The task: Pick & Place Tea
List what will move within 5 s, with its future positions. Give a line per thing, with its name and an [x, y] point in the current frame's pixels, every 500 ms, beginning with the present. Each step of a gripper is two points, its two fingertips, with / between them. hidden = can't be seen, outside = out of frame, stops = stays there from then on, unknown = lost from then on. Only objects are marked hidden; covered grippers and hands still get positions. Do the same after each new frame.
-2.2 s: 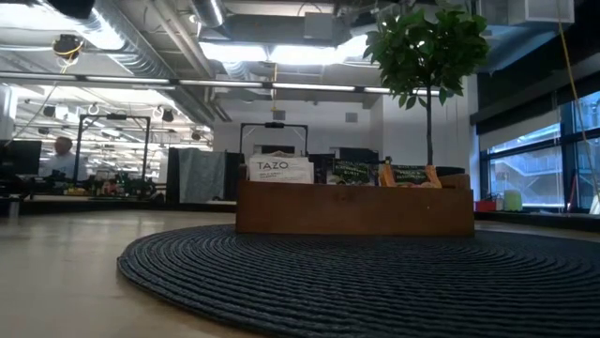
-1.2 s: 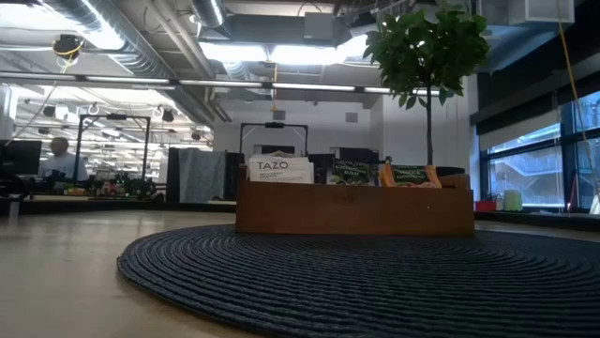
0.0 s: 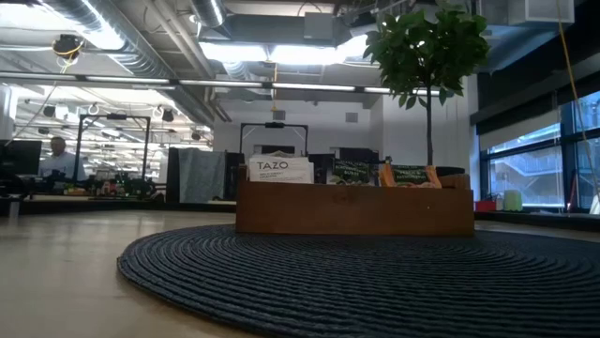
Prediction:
orange peach tea packet: hidden hidden hidden hidden hidden hidden hidden hidden [343, 10] [353, 23] [370, 36]
robot's left gripper: outside outside outside outside outside outside outside outside [328, 26]/[328, 25] [337, 30]/[337, 30] [355, 48]/[355, 47]
robot's right gripper: outside outside outside outside outside outside outside outside outside outside outside/[353, 20]

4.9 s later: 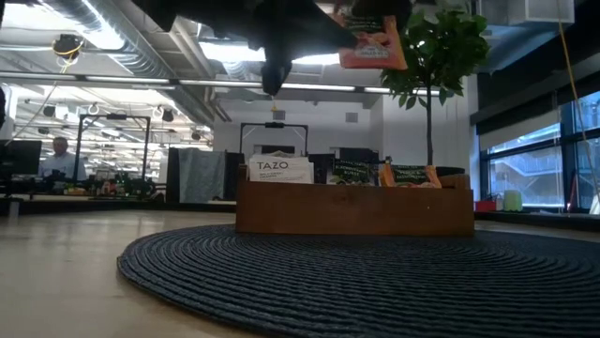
orange peach tea packet: [369, 38] [371, 34] [368, 39] [376, 46] [400, 52] [417, 138] [420, 167] [419, 182] [417, 189] [414, 193] [412, 195]
robot's left gripper: [355, 46]/[355, 46] [356, 41]/[356, 41] [352, 50]/[352, 50] [351, 52]/[352, 49] [329, 36]/[332, 21] [321, 30]/[323, 15] [320, 35]/[323, 20] [319, 39]/[323, 25] [319, 39]/[323, 25] [319, 39]/[323, 26] [303, 109]/[307, 101]
robot's right gripper: outside/[356, 12] [363, 22]/[357, 42] [360, 27]/[358, 34] [359, 30]/[359, 30] [390, 41]/[390, 41] [415, 132]/[414, 132] [408, 161]/[408, 161] [412, 172]/[411, 172] [409, 176]/[408, 176] [424, 165]/[416, 167] [407, 101]/[407, 112]

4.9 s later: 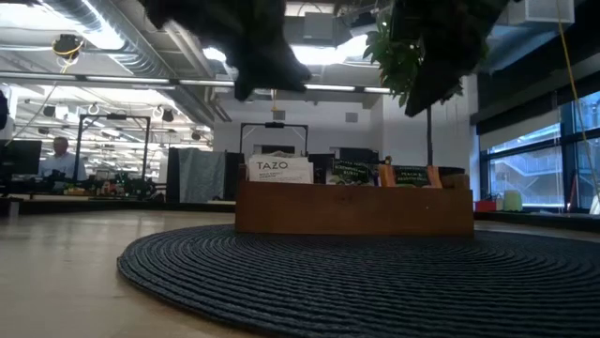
orange peach tea packet: hidden hidden hidden hidden hidden hidden [152, 227] [76, 239] [58, 245] [80, 254] [87, 254]
robot's left gripper: [305, 90]/[309, 80] [292, 161]/[297, 156] [306, 201]/[311, 198] [300, 221]/[305, 219] [263, 231]/[266, 231] [225, 224]/[230, 224] [132, 224]/[137, 224] [13, 252]/[12, 245] [23, 252]/[5, 248] [52, 265]/[25, 263] [68, 270]/[43, 268]
robot's right gripper: [411, 110]/[409, 119] [394, 94]/[396, 106] [373, 85]/[377, 97] [373, 86]/[377, 98] [373, 86]/[377, 98] [374, 87]/[377, 97] [357, 68]/[358, 79] [298, 53]/[301, 67] [256, 46]/[261, 76] [194, 96]/[209, 117] [204, 170]/[229, 194]

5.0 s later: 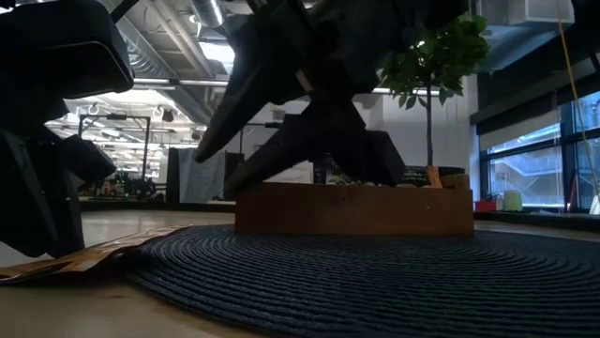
orange peach tea packet: [87, 254] [115, 248] [132, 242] [140, 236] [149, 229] [255, 120] hidden hidden hidden hidden hidden
robot's left gripper: [68, 270]/[43, 268] [103, 255]/[86, 252] [115, 251]/[103, 245] [126, 244]/[116, 239] [123, 244]/[112, 238] [151, 80]/[143, 56] outside outside outside outside outside
robot's right gripper: [202, 167]/[229, 194] [182, 155]/[240, 209] [161, 185]/[207, 227] [162, 203]/[195, 232] [177, 218]/[179, 219] [255, 109]/[256, 110] outside outside outside outside outside

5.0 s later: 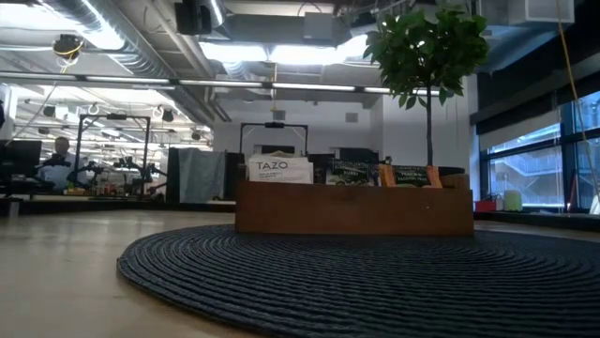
orange peach tea packet: hidden hidden [281, 3] [292, 5] [303, 7] [307, 11] [364, 31] [412, 106] [422, 146] [421, 174] [424, 184]
robot's left gripper: outside outside [273, 2]/[273, 1] [287, 37]/[287, 36] [293, 21]/[293, 20] [295, 16]/[295, 13] [265, 7]/outside outside [256, 1]/outside stops
robot's right gripper: outside outside outside/[347, 11] outside/[331, 9] outside/[321, 14] [319, 8]/[319, 9] [358, 12]/[358, 13] [431, 111]/[430, 111] [428, 138]/[428, 138] [428, 172]/[428, 172] [430, 177]/[429, 177]

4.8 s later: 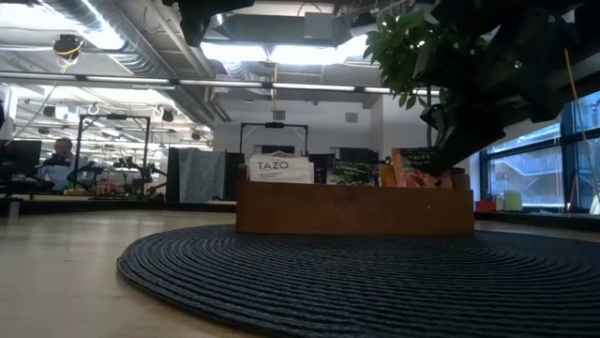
robot's left gripper: [255, 2]/outside [255, 3]/outside [255, 4]/outside [255, 4]/outside [254, 1]/outside [253, 6]/outside [253, 6]/outside [253, 7]/outside [252, 9]/outside [252, 13]/outside [252, 16]/[252, 3]
robot's right gripper: [430, 177]/[429, 177] [431, 184]/[430, 184] [429, 193]/[425, 192] [438, 168]/[430, 166] [416, 121]/[413, 121] [421, 145]/[412, 144] [440, 165]/[427, 163] [422, 138]/[413, 137] [450, 152]/[436, 152] [417, 149]/[409, 147] [418, 158]/[413, 158]

